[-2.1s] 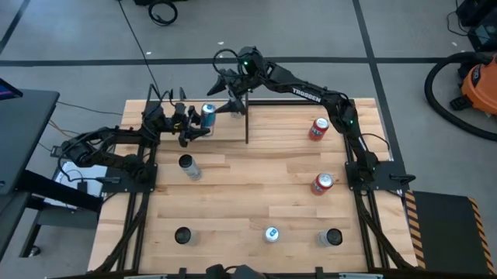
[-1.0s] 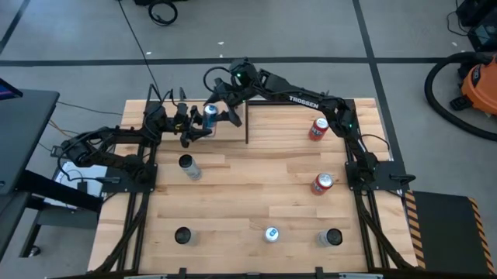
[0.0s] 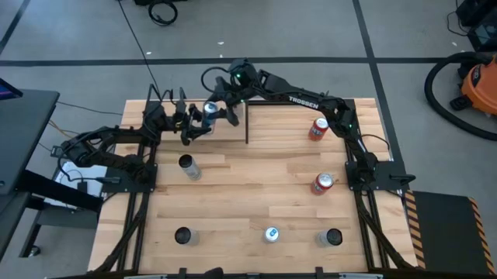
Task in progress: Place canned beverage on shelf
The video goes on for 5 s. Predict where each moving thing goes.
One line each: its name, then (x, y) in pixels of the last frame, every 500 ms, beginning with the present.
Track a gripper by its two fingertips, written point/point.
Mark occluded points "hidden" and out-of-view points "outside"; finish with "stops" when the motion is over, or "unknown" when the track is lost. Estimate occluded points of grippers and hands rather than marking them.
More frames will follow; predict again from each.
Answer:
blue and silver can: (209, 118) (212, 105) (214, 108) hidden hidden hidden hidden hidden hidden hidden hidden
robot's left gripper: (214, 117)/(211, 129) (205, 106)/(205, 116) (204, 103)/(203, 114) (201, 100)/(201, 112) stops
robot's right gripper: (208, 115)/(205, 103) (209, 104)/(210, 92) (210, 106)/(213, 94) (210, 110)/(215, 99) (210, 113)/(216, 102) (212, 111)/(218, 100) (211, 117)/(216, 106) (208, 116)/(214, 103) (205, 119)/(211, 104) (204, 115)/(210, 99) (213, 110)/(215, 94)

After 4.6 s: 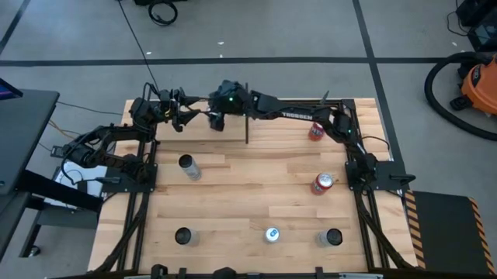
robot's left gripper: (200, 99)/(201, 110) (200, 99)/(201, 110) (202, 103)/(201, 115) (213, 99)/(213, 106) (217, 88)/(218, 98) (213, 94)/(217, 103) (207, 96)/(214, 108) (209, 102)/(215, 114) (210, 106)/(217, 116) (211, 107)/(217, 117) (213, 103)/(217, 113)
robot's right gripper: (204, 113)/(209, 95) (212, 110)/(214, 95) (211, 115)/(211, 97) (221, 90)/(225, 69) (237, 86)/(242, 66) (243, 86)/(247, 66) (248, 86)/(252, 66) (250, 89)/(254, 69) stops

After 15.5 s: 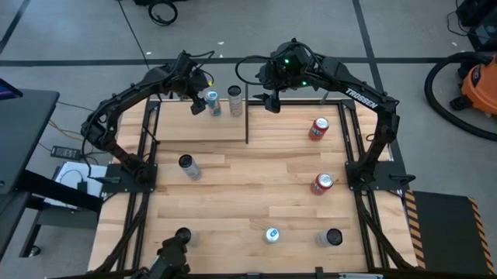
robot's left gripper: (203, 91)/(208, 104) (208, 94)/(212, 107) (208, 109)/(210, 123) (208, 118)/(208, 134) (209, 124)/(208, 140) stops
robot's right gripper: (253, 97)/(256, 78) (264, 103)/(267, 84) (266, 109)/(269, 91) (263, 118)/(265, 98) (283, 124)/(290, 106) (300, 96)/(314, 80) (316, 107)/(332, 94) (318, 123)/(334, 113) (319, 127)/(336, 121) (315, 135)/(331, 128) (313, 134)/(329, 127)

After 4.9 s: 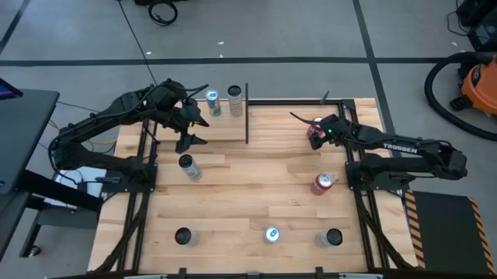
red soda can: (315, 129) (314, 129) (315, 129) (310, 129) (296, 127) (277, 128) (262, 136) (250, 148) (242, 152) stops
robot's left gripper: (209, 126)/(207, 142) (209, 126)/(208, 142) (210, 125)/(209, 141) (210, 123)/(209, 139) (211, 118)/(211, 135) (215, 115)/(216, 132) (223, 125)/(224, 140) (232, 133)/(231, 147) (235, 137)/(233, 152) (238, 139)/(237, 154) (241, 142)/(240, 156)
robot's right gripper: (312, 135)/(328, 128) (308, 133)/(323, 126) (309, 132)/(323, 127) (308, 133)/(318, 128) (291, 132)/(299, 125) (272, 134)/(279, 124) (260, 144)/(264, 132) (249, 156)/(252, 143) (242, 159)/(244, 146) stops

